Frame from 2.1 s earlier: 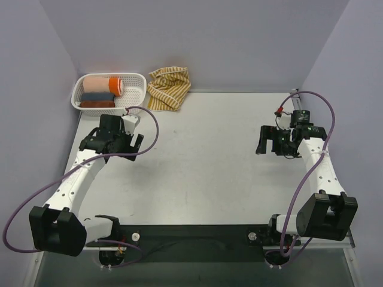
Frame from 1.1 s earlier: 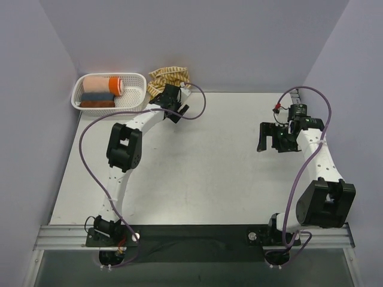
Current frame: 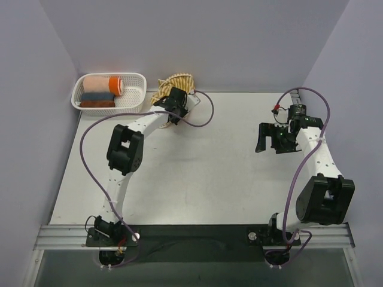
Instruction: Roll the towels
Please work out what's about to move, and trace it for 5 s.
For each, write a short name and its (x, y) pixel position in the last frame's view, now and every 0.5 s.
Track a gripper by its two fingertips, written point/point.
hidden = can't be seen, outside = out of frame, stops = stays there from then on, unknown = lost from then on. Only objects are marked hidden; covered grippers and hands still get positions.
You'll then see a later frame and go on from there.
yellow striped towel: (173, 98) (191, 138) (197, 147) (196, 146) (196, 145) (205, 145) (218, 146) (213, 148) (199, 154) stops
robot's left gripper: (176, 119)/(176, 119) (198, 158)/(204, 168) (145, 130)/(159, 134) (121, 147)/(136, 146) (119, 143)/(134, 143) (156, 139)/(167, 142) (189, 150)/(197, 155) (177, 164)/(178, 164) (153, 167)/(159, 168) (162, 157)/(168, 156) (163, 158)/(164, 158)
robot's right gripper: (256, 151)/(277, 152) (256, 148)/(274, 150) (218, 148)/(230, 141) (176, 168)/(182, 152) (183, 154)/(183, 152) (250, 127)/(252, 126) (255, 164)/(257, 165) (251, 161)/(261, 162) (216, 142)/(225, 138) (195, 159)/(203, 154) (209, 147)/(210, 147)

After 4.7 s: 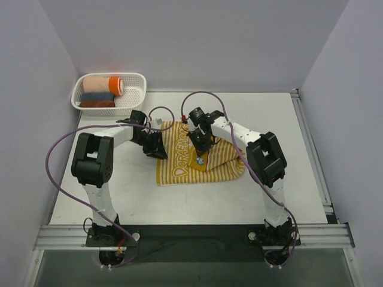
yellow striped towel: (199, 154) (196, 152) (187, 156) (180, 164) (178, 167) (178, 167) (177, 168) (176, 168) (177, 168) (186, 160) (194, 150)
robot's left gripper: (164, 158)/(167, 157) (158, 157)/(159, 157) (138, 160)/(139, 159) (124, 169)/(129, 168) (121, 138)/(134, 141) (137, 131)/(149, 137) (136, 133)/(140, 134) (134, 135)/(137, 136) (134, 136)/(134, 136) (129, 128)/(129, 128) (124, 120)/(124, 120)
robot's right gripper: (199, 155)/(200, 155) (242, 132)/(244, 132) (274, 157)/(276, 157) (267, 178)/(277, 177) (243, 147)/(254, 146) (237, 158)/(241, 157) (255, 153)/(256, 153) (230, 156)/(243, 153) (244, 161)/(245, 161) (277, 132)/(278, 133) (293, 130)/(294, 131)

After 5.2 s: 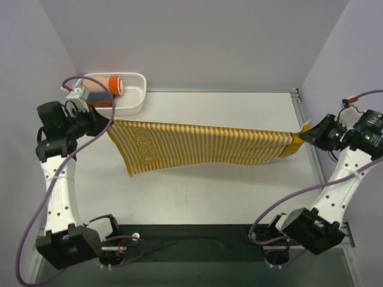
yellow striped towel: (197, 145) (204, 162) (193, 172) (195, 165) (195, 165) (195, 165) (193, 165) (190, 164) (183, 161) stops
robot's left gripper: (111, 121)/(111, 121) (95, 124)/(95, 124) (113, 144)/(113, 144) (117, 124)/(129, 121) (121, 131)/(134, 132) (151, 149)/(160, 159) (149, 150)/(158, 159) (148, 149)/(158, 158) (148, 151)/(158, 159) (145, 149)/(156, 154) (144, 150)/(155, 156)
robot's right gripper: (302, 136)/(303, 137) (313, 139)/(315, 140) (280, 143)/(282, 144) (273, 125)/(287, 132) (272, 150)/(284, 154) (280, 170)/(290, 174) (270, 174)/(276, 180) (268, 166)/(269, 167) (241, 132)/(243, 133) (247, 138)/(252, 140) (248, 146)/(253, 148)

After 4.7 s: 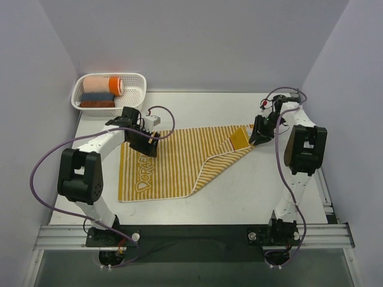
yellow striped towel: (181, 161) (181, 161) (182, 162) (190, 163) (196, 165) (199, 166) (199, 155) (199, 148) stops
robot's left gripper: (145, 150)/(156, 156) (143, 151)/(154, 156) (140, 151)/(151, 155) (135, 154)/(145, 157) (133, 153)/(143, 155) (136, 151)/(145, 153) (138, 135)/(146, 136) (129, 140)/(139, 143) (130, 159)/(130, 159) (131, 166)/(131, 166) (132, 168)/(132, 168)
robot's right gripper: (249, 143)/(254, 145) (248, 147)/(252, 148) (254, 145)/(256, 146) (278, 164)/(279, 164) (289, 179)/(299, 181) (262, 152)/(267, 153) (258, 134)/(263, 135) (270, 136)/(277, 137) (273, 168)/(274, 169) (277, 175)/(278, 176) (278, 179)/(280, 179)

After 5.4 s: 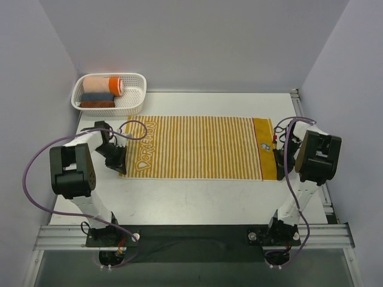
yellow striped towel: (199, 148) (198, 149) (190, 151) (188, 151) stops
robot's left gripper: (126, 173)/(126, 173) (120, 176)/(120, 176) (113, 183)/(113, 183) (106, 179)/(111, 179) (93, 133)/(106, 131) (99, 125)/(108, 121) (101, 127)/(110, 123) (101, 128)/(110, 124) (106, 128)/(114, 125) (110, 125)/(117, 123) (107, 122)/(113, 121)
robot's right gripper: (278, 179)/(280, 179) (277, 177)/(279, 177) (271, 174)/(273, 173) (267, 171)/(271, 170) (262, 119)/(272, 118) (257, 112)/(267, 113) (251, 119)/(260, 119) (248, 117)/(254, 117) (250, 117)/(251, 117) stops

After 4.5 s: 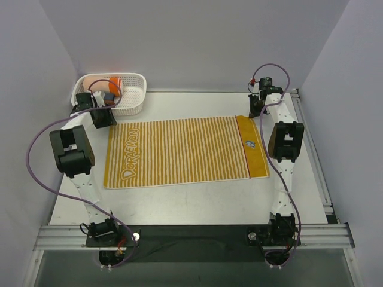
yellow striped towel: (186, 152) (186, 152) (186, 152) (186, 152) (186, 152) (189, 152) (189, 152) (191, 158) (190, 159) (189, 154) (188, 155)
robot's left gripper: (109, 125)/(116, 123) (107, 122)/(113, 121) (109, 123)/(115, 122) (110, 125)/(115, 124) (113, 125)/(113, 125) (112, 124)/(112, 124) (107, 123)/(107, 123) (105, 140)/(105, 140) (115, 157)/(115, 157) (112, 146)/(112, 146) (107, 143)/(107, 143)
robot's right gripper: (250, 117)/(251, 117) (250, 117)/(251, 117) (250, 117)/(251, 117) (250, 117)/(251, 117) (251, 119)/(252, 119) (256, 113)/(257, 113) (261, 115)/(262, 115) (265, 130)/(267, 130) (263, 146)/(264, 146) (260, 138)/(262, 137) (268, 133)/(269, 133)

